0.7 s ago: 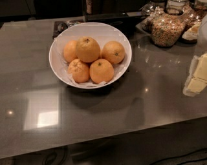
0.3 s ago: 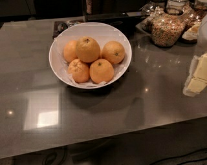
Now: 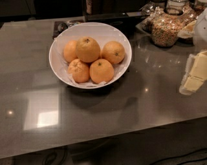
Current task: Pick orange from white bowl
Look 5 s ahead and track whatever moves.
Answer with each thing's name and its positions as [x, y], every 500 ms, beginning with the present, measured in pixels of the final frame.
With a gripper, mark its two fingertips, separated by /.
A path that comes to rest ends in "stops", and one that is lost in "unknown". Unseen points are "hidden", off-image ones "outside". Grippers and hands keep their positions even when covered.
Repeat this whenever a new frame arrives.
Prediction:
robot gripper with pale yellow fingers: [185, 92]/[179, 35] [175, 89]/[164, 31] [166, 87]/[156, 29] [155, 82]/[151, 27] [146, 77]/[145, 23] [138, 73]/[139, 18] [124, 64]/[129, 11] [121, 62]/[123, 8] [111, 62]/[111, 11] [98, 64]/[98, 18] [94, 65]/[95, 23]

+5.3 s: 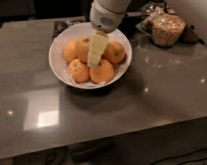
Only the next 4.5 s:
orange: [88, 49] [88, 49] [88, 49] [88, 49] [88, 49] [88, 49] [88, 49] [87, 47] [86, 42] [83, 42]
robot gripper with pale yellow fingers: [92, 66]/[94, 25] [91, 66]/[93, 27] [89, 67]/[92, 28] [88, 67]/[90, 30] [87, 68]/[89, 31] [86, 67]/[88, 34] [87, 63]/[89, 41] [87, 61]/[89, 39] [85, 57]/[87, 34] [83, 59]/[85, 34]

